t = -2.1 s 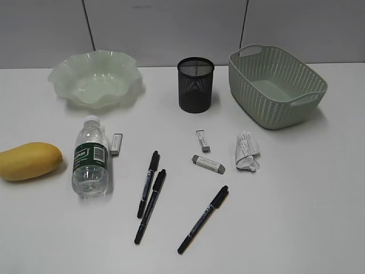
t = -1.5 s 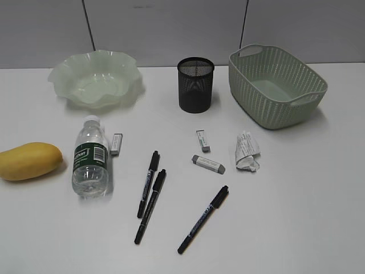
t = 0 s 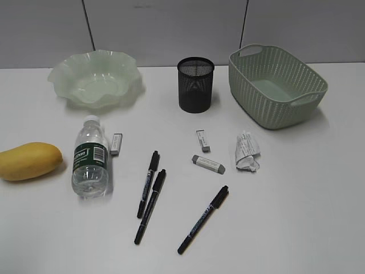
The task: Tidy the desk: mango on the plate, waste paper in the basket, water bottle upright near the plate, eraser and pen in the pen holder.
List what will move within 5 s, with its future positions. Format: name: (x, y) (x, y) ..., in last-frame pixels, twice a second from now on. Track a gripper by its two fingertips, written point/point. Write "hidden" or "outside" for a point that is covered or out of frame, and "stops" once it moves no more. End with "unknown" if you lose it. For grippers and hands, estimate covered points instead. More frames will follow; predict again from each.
yellow mango: (29, 162) (29, 162) (29, 162) (29, 162) (30, 162) (31, 160) (39, 90) (69, 30) (96, 60) (99, 77) (99, 77)
robot's left gripper: outside outside outside (6, 136)/(4, 164) (15, 152)/(13, 178) (17, 155)/(15, 180) (9, 92)/(24, 111) (66, 11)/(89, 21) (83, 60)/(109, 65) (67, 25)/(88, 28) outside

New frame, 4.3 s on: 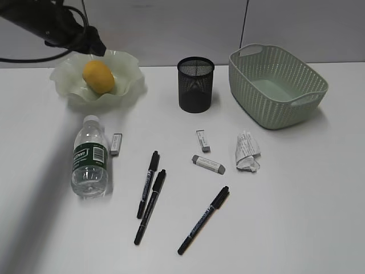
robot's left gripper: (81, 48)/(103, 53) outside outside outside stops
robot's right gripper: outside outside outside (342, 125)/outside (252, 134)/(286, 135) (232, 140)/(259, 140) (233, 142)/(258, 142) (244, 145)/(247, 145) (270, 34)/(273, 34) (282, 51)/(289, 51) (283, 56)/(314, 52)

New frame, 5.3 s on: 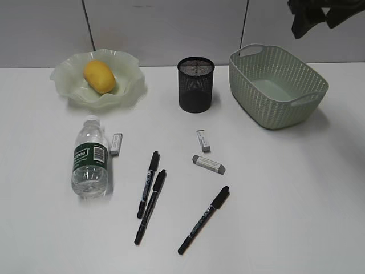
robot's left gripper: outside outside outside outside outside outside outside outside/(9, 88) (48, 114)/(92, 110) (67, 140)/(106, 135) (81, 153)/(114, 147)
robot's right gripper: (300, 33)/(331, 24) (342, 72)/outside outside outside stops

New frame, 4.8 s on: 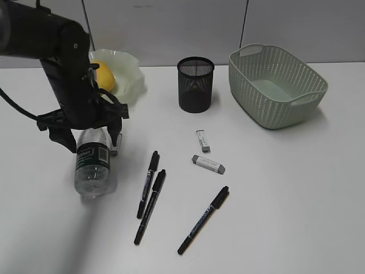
water bottle with green label: (93, 158) (96, 156) (66, 143) (36, 95) (46, 99) (53, 98) (53, 106) (50, 112) stops
robot's left gripper: (77, 148)/(112, 142) (84, 152)/(110, 147) (55, 129)/(83, 124) (9, 78)/(35, 75) (33, 95)/(55, 96) (43, 91)/(64, 92) (43, 95)/(68, 98) (32, 95)/(60, 99) (2, 129)/(33, 133) outside outside

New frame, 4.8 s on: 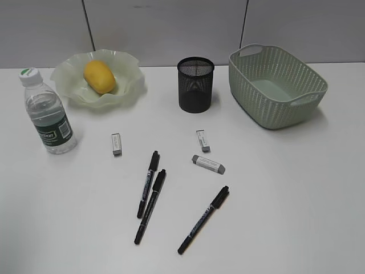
robot's right gripper: outside outside outside outside outside outside outside outside (337, 116)/outside (221, 137)/(253, 151) (218, 170)/(240, 179)

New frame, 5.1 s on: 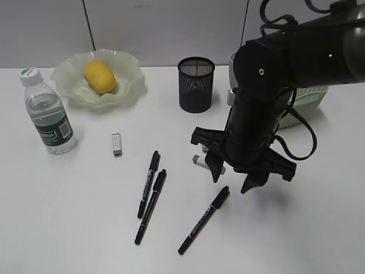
black marker pen: (204, 219) (204, 219) (204, 219) (204, 219) (206, 221) (211, 208) (209, 134) (200, 29) (193, 33) (190, 51) (191, 65)
robot's right gripper: (217, 176)/(242, 187) (211, 187)/(237, 199) (209, 190)/(231, 201) (208, 191)/(229, 201) (212, 193)/(233, 202) (219, 196)/(226, 200) (225, 85)/(233, 86) outside (181, 5)/(188, 2) (174, 16)/(193, 9) outside

